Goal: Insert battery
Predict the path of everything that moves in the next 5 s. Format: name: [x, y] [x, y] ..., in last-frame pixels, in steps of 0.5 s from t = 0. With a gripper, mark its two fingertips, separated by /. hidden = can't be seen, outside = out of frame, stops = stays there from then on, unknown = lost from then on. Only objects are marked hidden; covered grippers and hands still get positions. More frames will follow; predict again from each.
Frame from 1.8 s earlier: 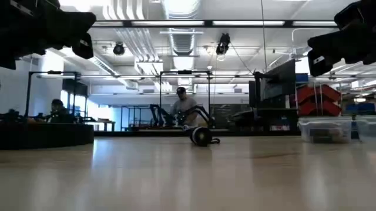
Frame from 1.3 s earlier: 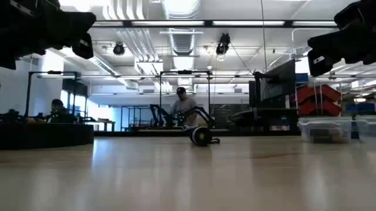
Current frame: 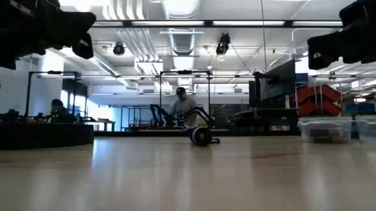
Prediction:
black flashlight with strap: [200, 136] [200, 136] [200, 136] [200, 136] [200, 136] [200, 136] [200, 136] [202, 136] [199, 128] [186, 98] [179, 70]
left gripper: [96, 16]/[94, 18] [96, 16]/[94, 18] [96, 16]/[94, 18] [96, 16]/[94, 18] [96, 16]/[94, 18] [96, 16]/[94, 18] [96, 16]/[94, 18] [94, 11]/[92, 13] [96, 16]/[95, 18] [110, 43]/[109, 46] [122, 62]/[121, 65]
right gripper: [308, 40]/[310, 43] [308, 30]/[310, 33] [307, 23]/[308, 25] [288, 42]/[287, 49] [235, 58]/[241, 71] [211, 90]/[224, 99] [196, 123]/[218, 127] [189, 140]/[215, 142] [191, 136]/[208, 136] [182, 104]/[193, 105] [174, 72]/[181, 72]

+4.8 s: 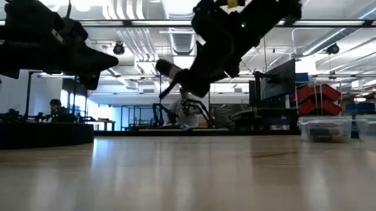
black flashlight with strap: [179, 76] [179, 61] [171, 45] [165, 30] [161, 20] [164, 24] [171, 70] [180, 89] [189, 100] [196, 110] [196, 115]
left gripper: [118, 60]/[117, 63] [128, 65]/[128, 69] [144, 37]/[147, 50] [157, 13]/[164, 33] [159, 8]/[164, 23] [166, 19]/[166, 26] [177, 63]/[176, 67] [186, 80]/[185, 83] [195, 90]/[193, 93] [200, 96]/[198, 99] [194, 103]/[192, 105]
right gripper: [176, 79]/[184, 80] [171, 61]/[177, 61] [164, 46]/[170, 45] [157, 32]/[164, 29] [153, 23]/[160, 20] [162, 26]/[169, 16] [186, 41]/[193, 45] [190, 57]/[197, 63] [191, 75]/[196, 78] [192, 88]/[196, 89] [192, 92]/[197, 93]

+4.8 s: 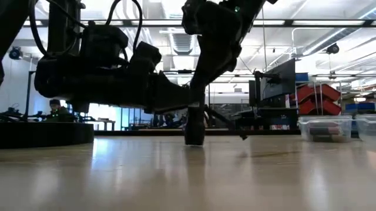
left gripper: [200, 96]/[198, 99] [186, 114]/[184, 115] [192, 118]/[190, 118] [198, 122]/[196, 122] [204, 125]/[202, 125] [204, 123]/[201, 123] [207, 116]/[204, 116] [207, 111]/[203, 111] [207, 112]/[203, 112] [206, 112]/[201, 112] [210, 112]/[205, 112]
right gripper: [192, 91]/[197, 93] [192, 93]/[197, 94] [192, 92]/[197, 94] [192, 92]/[198, 93] [193, 92]/[198, 93] [193, 86]/[199, 87] [193, 84]/[199, 85] [193, 86]/[199, 87] [193, 87]/[199, 88] [193, 82]/[201, 85] [195, 82]/[203, 84]

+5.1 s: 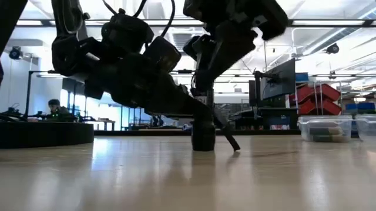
black flashlight with strap: [203, 113] [201, 114] [200, 114] [198, 115] [198, 115] [198, 115] [199, 115] [200, 115] [202, 115] [203, 111] [190, 83]
left gripper: [211, 112]/[206, 112] [209, 113]/[204, 113] [208, 115]/[203, 114] [206, 116]/[202, 115] [206, 116]/[202, 115] [207, 116]/[203, 115] [207, 116]/[203, 115] [208, 115]/[204, 115] [210, 114]/[206, 114] [211, 112]/[204, 111] [198, 84]/[182, 82]
right gripper: [195, 82]/[203, 84] [192, 86]/[204, 89] [189, 89]/[205, 94] [186, 93]/[206, 98] [189, 92]/[200, 95] [188, 91]/[200, 94] [187, 90]/[203, 94] [193, 97]/[206, 100] [199, 100]/[206, 102] [199, 90]/[211, 93] [191, 56]/[210, 61]

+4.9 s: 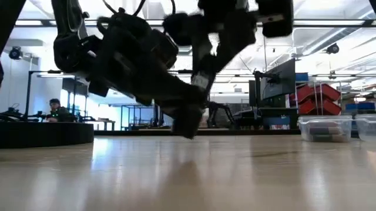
black flashlight with strap: [196, 97] [163, 26] [181, 65] [184, 92] [187, 114] [194, 114] [193, 115] [193, 115] [194, 115] [191, 113] [179, 106]
left gripper: [205, 98]/[191, 97] [170, 30]/[148, 25] [188, 66]/[180, 67] [189, 93]/[185, 94] [193, 117]/[186, 115] [199, 115]/[192, 114] [198, 115]/[192, 114] [198, 115]/[192, 114] [198, 115]/[192, 114] [196, 114]/[189, 113] [184, 109]/[173, 104]
right gripper: [196, 69]/[214, 72] [170, 3]/[193, 21] [189, 0]/[198, 8] [197, 43]/[206, 50] [187, 73]/[206, 80] [189, 84]/[206, 91] [189, 91]/[203, 98] [191, 94]/[197, 97] [191, 96]/[197, 99] [190, 96]/[196, 98] [183, 86]/[193, 88]

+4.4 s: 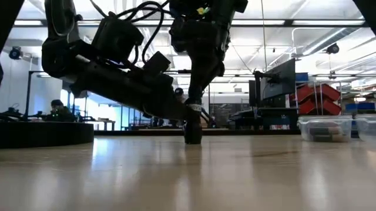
black flashlight with strap: [194, 115] [181, 108] [168, 101] [152, 90] [126, 78] [142, 96] [179, 95] [202, 103] [214, 111] stops
left gripper: [199, 115]/[192, 114] [187, 110]/[177, 106] [175, 104]/[161, 98] [159, 96]/[141, 86] [133, 87]/[115, 70] [148, 103]/[133, 91] [186, 98]/[177, 94] [208, 105]/[203, 104] [219, 112]/[214, 111] stops
right gripper: [191, 98]/[197, 100] [184, 88]/[193, 90] [177, 77]/[190, 80] [167, 61]/[184, 68] [151, 41]/[169, 59] [169, 47]/[188, 62] [200, 63]/[208, 68] [210, 70]/[214, 74] [214, 80]/[220, 82] [215, 86]/[221, 87] [214, 91]/[221, 92]

